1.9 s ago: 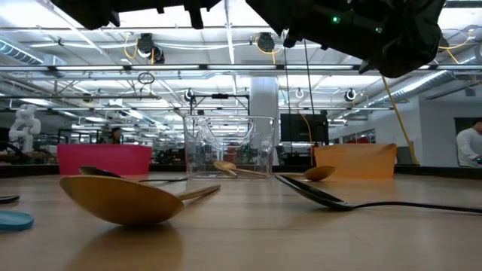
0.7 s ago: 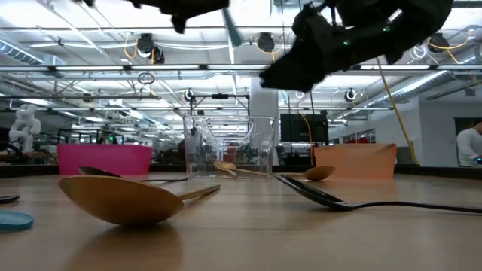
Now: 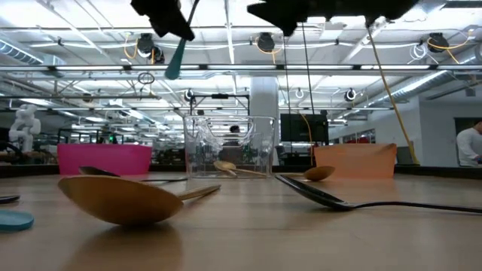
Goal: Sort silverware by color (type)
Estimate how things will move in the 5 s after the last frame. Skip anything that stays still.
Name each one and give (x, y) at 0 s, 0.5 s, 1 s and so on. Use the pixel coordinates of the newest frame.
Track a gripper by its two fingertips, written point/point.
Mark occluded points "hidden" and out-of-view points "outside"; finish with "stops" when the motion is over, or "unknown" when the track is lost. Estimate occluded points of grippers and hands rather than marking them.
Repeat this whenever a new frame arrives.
metal spoon with teal handle: (187, 32) (189, 35) (191, 36) (193, 33) (195, 36) (196, 38) (205, 38) (221, 54) (239, 46) (251, 44) (255, 47)
robot's left gripper: (191, 39)/(191, 39) (193, 43)/(193, 42) (195, 44)/(195, 43) (197, 45)/(196, 43) (197, 46)/(196, 43) (196, 46)/(195, 43) (190, 55)/(189, 52) (173, 51)/(174, 51) (208, 7)/(209, 6) (239, 26)/(241, 26) (246, 33)/(249, 33)
robot's right gripper: outside/(246, 7) outside outside outside outside outside outside (227, 24)/(227, 25) (265, 21)/(265, 21) (278, 14)/(278, 14) (281, 16)/(281, 16)

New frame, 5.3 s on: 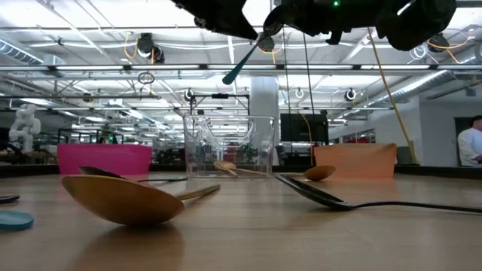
metal spoon with teal handle: (254, 47) (254, 49) (254, 50) (255, 51) (255, 51) (255, 52) (257, 51) (257, 48) (254, 40) (253, 38) (245, 42)
robot's left gripper: (253, 35)/(256, 35) (251, 43)/(254, 44) (250, 42)/(253, 43) (249, 47)/(252, 47) (249, 48)/(250, 48) (247, 50)/(253, 50) (251, 43)/(260, 43) (252, 42)/(261, 42) (254, 40)/(263, 39) (256, 40)/(257, 40) (254, 44)/(254, 44)

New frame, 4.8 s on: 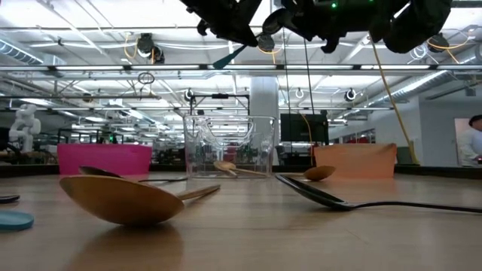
metal spoon with teal handle: (252, 40) (235, 44) (207, 54) (147, 77) (116, 88) (108, 99) (101, 108) (101, 119) (105, 126) (109, 127) (109, 130)
robot's left gripper: (255, 42)/(256, 42) (254, 45)/(254, 45) (208, 62)/(208, 62) (148, 84)/(148, 84) (115, 94)/(115, 94) (107, 103)/(108, 103) (96, 115)/(96, 115) (103, 122)/(104, 122) (104, 130)/(104, 130) (109, 129)/(109, 128) (111, 134)/(111, 134)
robot's right gripper: (278, 22)/(279, 23) (271, 27)/(280, 34) (271, 48)/(281, 53) (272, 74)/(280, 75) (270, 85)/(276, 85) (275, 87)/(280, 85) (284, 91)/(288, 88) (288, 93)/(292, 90) (290, 91)/(295, 88) (301, 91)/(307, 91) (298, 81)/(304, 83)

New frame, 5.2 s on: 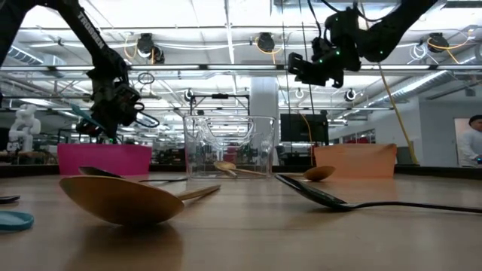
robot's left gripper: (111, 135)/(112, 135) (112, 133)/(112, 133) (113, 138)/(114, 137) (114, 139)/(116, 138) (115, 130)/(117, 128) (110, 121)/(111, 120) (92, 124)/(91, 123) (105, 138)/(104, 137) (113, 145)/(112, 145) (109, 151)/(108, 151) (108, 155)/(105, 155)
robot's right gripper: (296, 80)/(302, 82) (296, 84)/(302, 86) (296, 84)/(302, 86) (296, 84)/(302, 85) (295, 84)/(302, 85) (294, 81)/(300, 83) (295, 79)/(301, 80) (301, 81)/(307, 82) (302, 86)/(307, 87) (302, 89)/(308, 90) (303, 93)/(308, 94)

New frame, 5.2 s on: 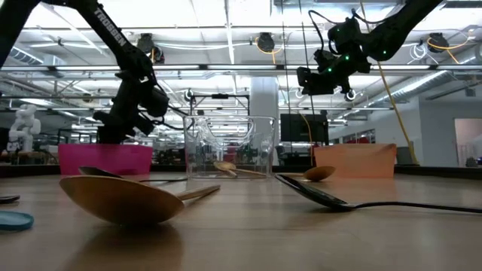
robot's left gripper: (106, 157)/(103, 157) (107, 158)/(104, 158) (106, 160)/(103, 159) (106, 164)/(103, 164) (102, 167)/(98, 166) (98, 162)/(97, 162) (81, 155)/(81, 155) (99, 147)/(99, 147) (95, 144)/(95, 144) (100, 144)/(101, 143) (102, 146)/(103, 145)

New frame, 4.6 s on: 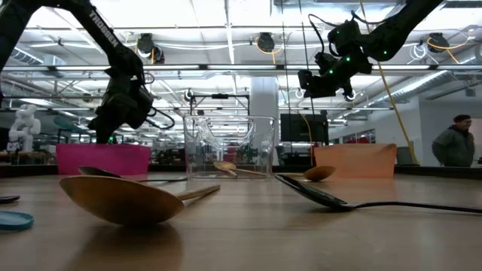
robot's left gripper: (101, 144)/(101, 143) (103, 146)/(104, 146) (102, 147)/(103, 147) (101, 146)/(102, 145) (158, 115)/(159, 114) (199, 87)/(200, 86) (222, 71)/(221, 69) (230, 58)/(230, 56) (212, 17)/(211, 15) outside outside
robot's right gripper: (305, 97)/(311, 97) (305, 97)/(311, 98) (305, 97)/(311, 98) (305, 97)/(311, 98) (295, 94)/(300, 96) (290, 98)/(294, 100) (305, 73)/(306, 80) (341, 46)/(339, 59) (386, 61)/(379, 78) (407, 52)/(397, 70) (393, 78)/(387, 86)

